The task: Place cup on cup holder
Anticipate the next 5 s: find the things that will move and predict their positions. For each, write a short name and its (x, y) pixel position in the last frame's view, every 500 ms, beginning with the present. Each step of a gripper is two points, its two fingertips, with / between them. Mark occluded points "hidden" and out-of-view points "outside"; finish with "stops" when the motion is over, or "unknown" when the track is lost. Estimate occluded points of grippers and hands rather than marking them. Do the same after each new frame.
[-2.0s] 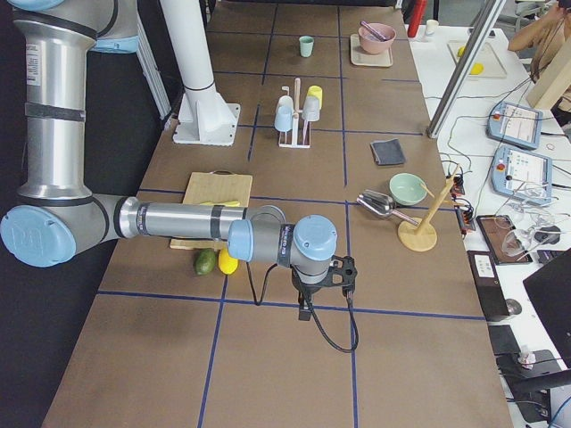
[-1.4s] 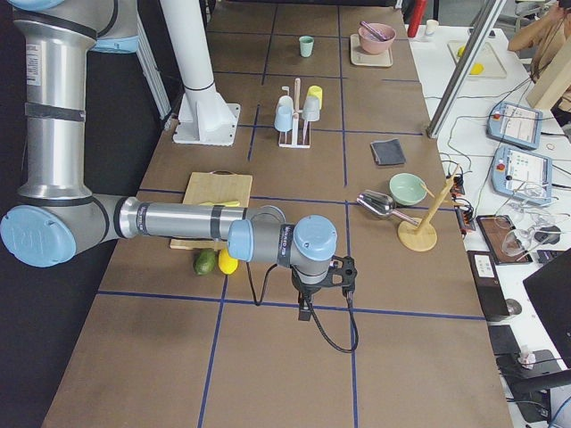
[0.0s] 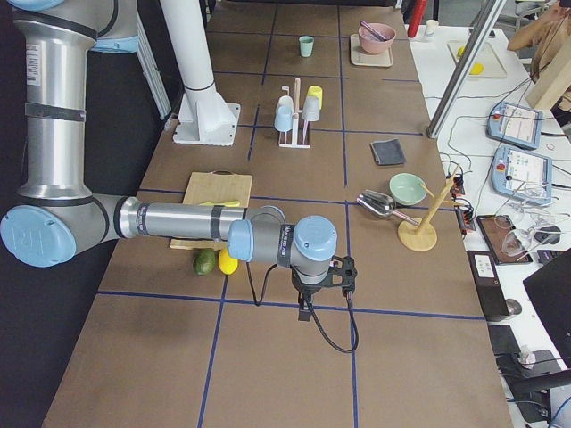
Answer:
robot's left gripper: outside/(313, 3) outside/(320, 0) (331, 2)/(327, 8) (330, 25)/(324, 32) (330, 31)/(322, 39) (327, 40)/(319, 48) (321, 45)/(313, 53) (317, 47)/(310, 55) (314, 45)/(307, 53) stops
robot's right gripper: (306, 280)/(304, 313) (307, 279)/(305, 311) (314, 261)/(317, 293) (320, 238)/(328, 266) (322, 217)/(335, 239) (318, 188)/(332, 205) (309, 200)/(327, 213) (307, 209)/(328, 221) (303, 217)/(325, 228) (303, 222)/(325, 233) (302, 227)/(324, 237)

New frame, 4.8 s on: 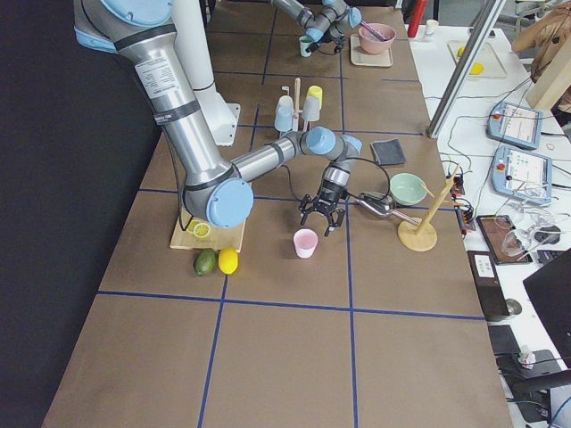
pink cup: (305, 243) (305, 243) (305, 243) (305, 243) (305, 243) (305, 243) (304, 243) (303, 243) (306, 236) (314, 218) (323, 201)
mint green cup: (306, 46) (306, 46) (306, 46) (306, 46) (305, 46) (305, 45) (311, 40) (318, 35) (324, 32) (329, 31) (334, 31)
robot's left gripper: (311, 45)/(305, 53) (308, 45)/(303, 54) (305, 46)/(300, 55) (304, 46)/(299, 55) (303, 46)/(299, 54) (301, 46)/(298, 52) (306, 41)/(302, 47) (316, 36)/(310, 40) (326, 36)/(318, 40) (339, 41)/(329, 44) (343, 39)/(332, 42)
robot's right gripper: (302, 226)/(324, 236) (303, 229)/(325, 240) (303, 233)/(324, 245) (301, 235)/(321, 248) (298, 237)/(318, 250) (295, 240)/(314, 254) (292, 241)/(311, 255) (290, 241)/(309, 255) (289, 242)/(307, 255) (294, 241)/(309, 252) (309, 217)/(325, 226)

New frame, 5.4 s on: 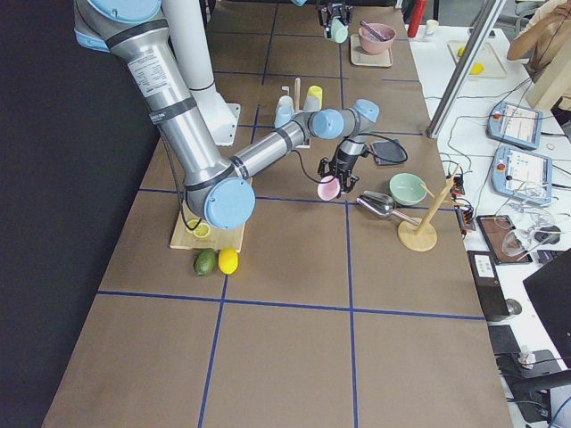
pink cup: (329, 188) (331, 154) (332, 120) (334, 86) (328, 89) (324, 94) (321, 95) (319, 96) (317, 100) (315, 105) (314, 110)
mint green cup: (338, 30) (326, 35) (313, 41) (301, 46) (299, 56) (296, 63) (292, 66) (288, 69) (288, 74) (288, 79) (287, 84)
robot's left gripper: (342, 39)/(330, 41) (337, 42)/(322, 44) (321, 49)/(306, 53) (308, 48)/(294, 51) (308, 63)/(294, 65) (302, 66)/(288, 68) (294, 71)/(280, 72) (295, 72)/(281, 73) (298, 77)/(284, 78) (297, 82)/(283, 83) (296, 84)/(283, 85)
robot's right gripper: (322, 188)/(336, 198) (339, 143)/(353, 153) (341, 105)/(356, 113) (324, 83)/(339, 89) (318, 91)/(334, 97) (313, 92)/(328, 98) (311, 92)/(325, 98) (313, 94)/(327, 100) (313, 97)/(328, 103) stops

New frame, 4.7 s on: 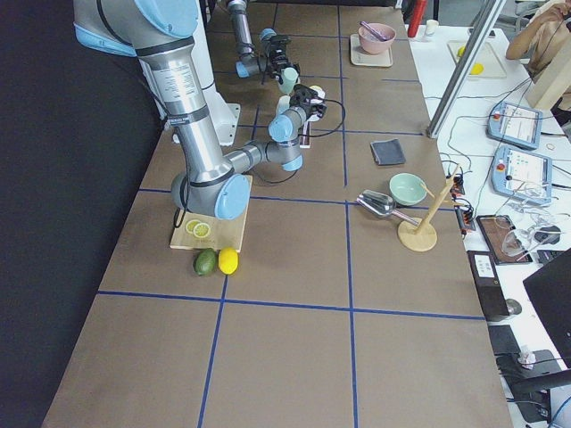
pink cup: (315, 106) (313, 111) (311, 117) stops
mint green cup: (288, 80) (286, 86) (285, 91) stops
robot's left gripper: (296, 83)/(283, 85) (297, 83)/(281, 85) (298, 80)/(279, 82) (303, 66)/(283, 68) (311, 47)/(292, 52) (311, 42)/(293, 50) (313, 39)/(297, 49) (319, 34)/(306, 43) (329, 32)/(322, 40) (331, 21)/(328, 29) outside/(322, 7)
robot's right gripper: (310, 96)/(324, 102) (309, 97)/(323, 103) (307, 96)/(326, 105) (311, 90)/(329, 103) (334, 112)/(348, 129) (343, 161)/(347, 184) (327, 227)/(324, 255) (309, 271)/(308, 303) (297, 280)/(298, 312) (294, 285)/(294, 318) (297, 285)/(297, 318)

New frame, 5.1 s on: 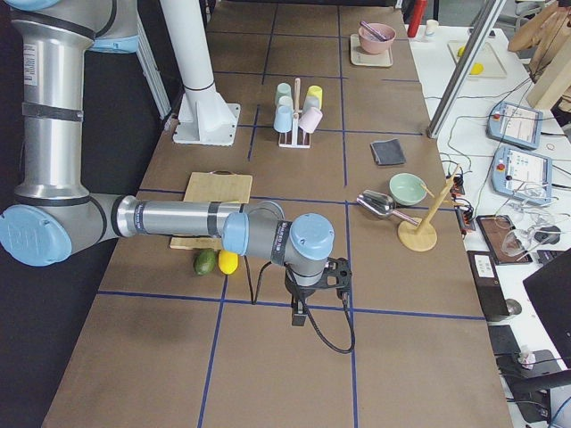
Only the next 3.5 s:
robot's left gripper: outside/(320, 4) outside stops
robot's right gripper: (297, 285)/(297, 318) (299, 287)/(298, 320) (307, 294)/(308, 327) stops

